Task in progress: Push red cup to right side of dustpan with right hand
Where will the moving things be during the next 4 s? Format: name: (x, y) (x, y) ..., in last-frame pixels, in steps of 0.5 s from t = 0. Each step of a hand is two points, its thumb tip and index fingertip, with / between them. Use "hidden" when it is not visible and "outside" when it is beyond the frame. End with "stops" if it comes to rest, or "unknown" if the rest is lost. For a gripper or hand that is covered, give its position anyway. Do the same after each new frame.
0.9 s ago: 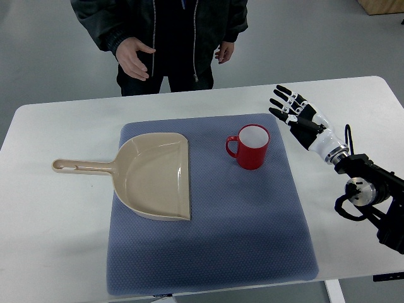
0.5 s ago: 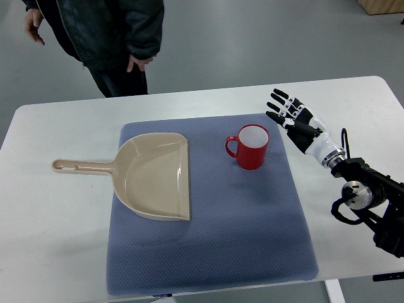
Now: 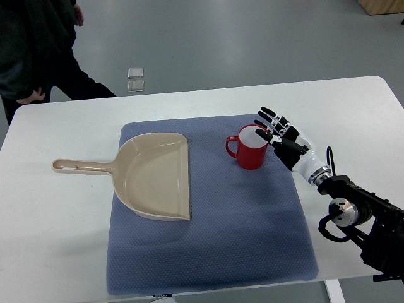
red cup: (250, 147) (244, 150) (234, 153) (223, 158) (211, 163) (200, 168) (201, 167) (208, 165) (208, 165)
black and white robot hand: (256, 131)/(255, 121) (248, 138)/(250, 122) (238, 140)/(237, 128) (226, 144)/(225, 133) (213, 147)/(213, 136) (203, 151)/(202, 139) (203, 151)/(203, 140) (225, 136)/(225, 126) (255, 116)/(255, 106)

